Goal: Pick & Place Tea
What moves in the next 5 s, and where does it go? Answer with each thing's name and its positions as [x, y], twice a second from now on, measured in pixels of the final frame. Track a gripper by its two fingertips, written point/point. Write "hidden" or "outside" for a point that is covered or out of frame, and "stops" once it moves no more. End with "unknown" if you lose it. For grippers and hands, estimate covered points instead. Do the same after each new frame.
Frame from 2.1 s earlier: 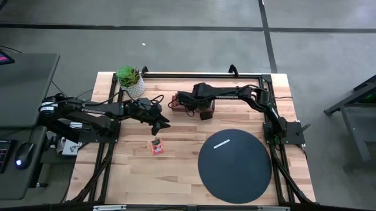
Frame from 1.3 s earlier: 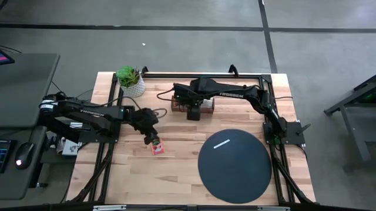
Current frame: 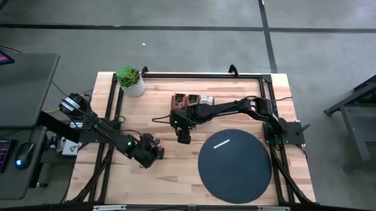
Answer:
pink tea packet: [157, 147] [159, 149] [165, 145] [166, 147] [166, 147] [165, 146] [164, 145] hidden hidden hidden hidden
robot's left gripper: [156, 152]/[161, 153] [153, 151]/[157, 154] [155, 144]/[157, 150] [157, 143]/[157, 149] [157, 143]/[157, 149] [157, 142]/[158, 148] [158, 142]/[159, 148] [158, 141]/[159, 147] [154, 124]/[156, 130] [170, 118]/[172, 124] [173, 112]/[175, 118]
robot's right gripper: [179, 132]/[180, 126] [182, 139]/[183, 133] [172, 139]/[176, 134] [171, 140]/[175, 135] [168, 140]/[173, 137] [166, 145]/[170, 142] [168, 147]/[170, 145] [170, 145]/[170, 145] [179, 143]/[179, 143] [188, 121]/[188, 121] [189, 116]/[189, 116]

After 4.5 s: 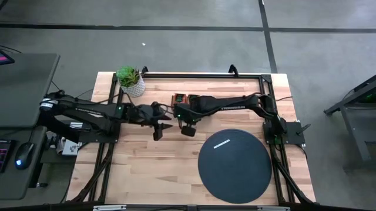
robot's left gripper: [170, 118]/[172, 124] [173, 112]/[175, 118] [174, 110]/[176, 116] [174, 109]/[176, 115] [167, 106]/[170, 112] [168, 104]/[170, 111] [174, 113]/[174, 120] [176, 114]/[176, 120] [165, 97]/[167, 104] [169, 99]/[171, 105] [177, 104]/[178, 110]
robot's right gripper: [188, 121]/[188, 121] [189, 116]/[189, 116] [188, 116]/[188, 116] [188, 115]/[188, 115] [188, 112]/[188, 112] [187, 108]/[187, 108] [185, 105]/[185, 105] [182, 100]/[182, 100] [186, 99]/[186, 99] [185, 104]/[185, 104] [184, 105]/[184, 105]

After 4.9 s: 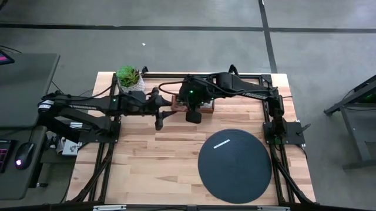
pink tea packet: [181, 105] [181, 105] [181, 104] [182, 103] [183, 101] [183, 100] [182, 97] [179, 93] [177, 96] hidden hidden
robot's left gripper: [175, 104]/[176, 110] [179, 106]/[180, 110] [179, 107]/[179, 107] [179, 106]/[179, 106] [182, 99]/[182, 99] [182, 99]/[182, 99] [178, 93]/[179, 96] [159, 94]/[161, 99] [150, 97]/[153, 101] stops
robot's right gripper: [184, 105]/[184, 105] [184, 105]/[184, 105] [185, 102]/[185, 102] [190, 103]/[191, 98] [186, 101]/[187, 95] [185, 94]/[185, 93] [187, 89]/[187, 89] [179, 89]/[179, 89] [179, 97]/[179, 97] stops

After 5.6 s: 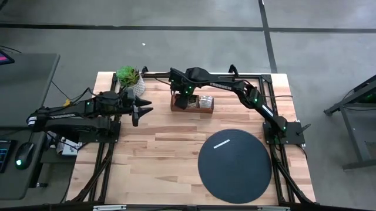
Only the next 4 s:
robot's left gripper: [152, 102]/[153, 107] [142, 105]/[144, 110] [141, 110]/[142, 114] [148, 110]/[148, 113] [147, 105]/[147, 108] [147, 106]/[148, 110] stops
robot's right gripper: [180, 100]/[182, 95] [183, 100]/[184, 95] [191, 109]/[191, 109] [215, 102]/[215, 102] [231, 104]/[231, 104] [232, 110]/[232, 110] [236, 113]/[236, 113] [237, 116]/[237, 116] [235, 117]/[235, 117]

